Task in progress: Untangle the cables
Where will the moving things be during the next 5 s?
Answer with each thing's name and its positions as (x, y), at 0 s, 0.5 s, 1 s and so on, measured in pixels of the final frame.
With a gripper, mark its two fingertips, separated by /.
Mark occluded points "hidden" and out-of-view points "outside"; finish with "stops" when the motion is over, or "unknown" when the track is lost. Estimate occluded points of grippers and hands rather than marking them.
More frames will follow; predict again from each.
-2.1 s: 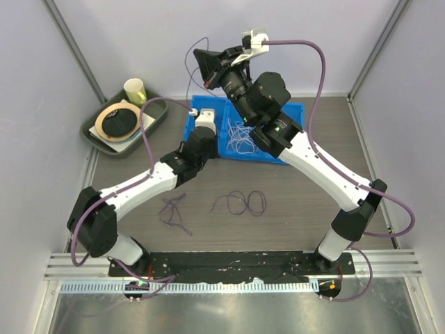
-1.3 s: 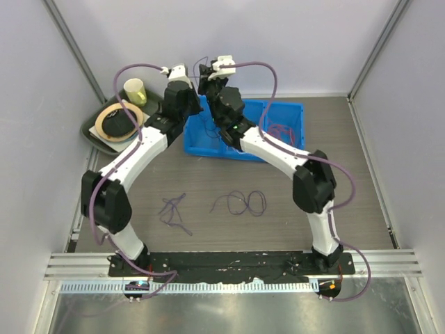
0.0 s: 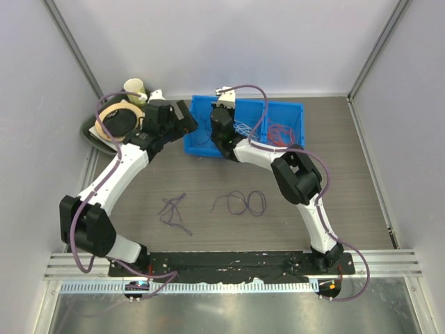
bunched purple cable: (173, 212) (173, 212) (173, 212) (173, 212) (179, 202) (192, 161) (202, 117) (214, 118) (210, 132) stops
robot's left gripper: (175, 133)/(196, 123) (163, 179)/(180, 162) (155, 196)/(174, 179) (157, 213)/(176, 197) (176, 213)/(176, 213) (186, 167)/(186, 167) (199, 103)/(199, 103) (208, 113)/(209, 113) (197, 118)/(218, 122) (161, 126)/(188, 120) (133, 175)/(157, 161)
robot's right gripper: (226, 103)/(227, 103) (215, 102)/(216, 102) (199, 109)/(217, 105) (224, 111)/(246, 109) (246, 147)/(266, 147) (266, 162)/(285, 164) (271, 172)/(290, 174) (266, 181)/(284, 182) (245, 198)/(261, 193) (241, 202)/(259, 197) (242, 204)/(252, 202)

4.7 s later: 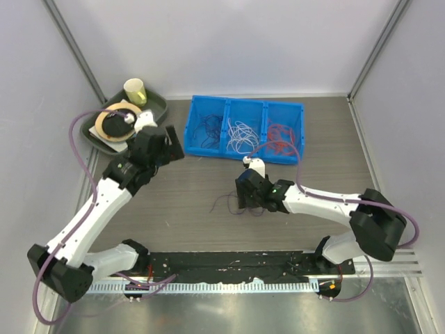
looped purple cable: (242, 202) (240, 202) (236, 190) (227, 181) (217, 188) (215, 190) (205, 187) (201, 139) (202, 114) (206, 131) (206, 131)
robot's left gripper: (152, 154)/(178, 146) (127, 178)/(149, 162) (130, 179)/(152, 164) (196, 177)/(211, 174) (210, 179)/(222, 176) (206, 176)/(213, 172) (205, 174)/(205, 174) (193, 116)/(193, 116) (198, 97)/(198, 97) (199, 118)/(211, 112) (194, 106)/(215, 99)
robot's right gripper: (241, 201)/(258, 198) (245, 203)/(248, 202) (242, 190)/(243, 190) (234, 181)/(234, 180) (218, 188)/(219, 187) (214, 185)/(214, 185) (210, 186)/(220, 175) (237, 160)/(260, 153) (264, 163)/(290, 162) (264, 166)/(290, 166) (268, 167)/(293, 168)

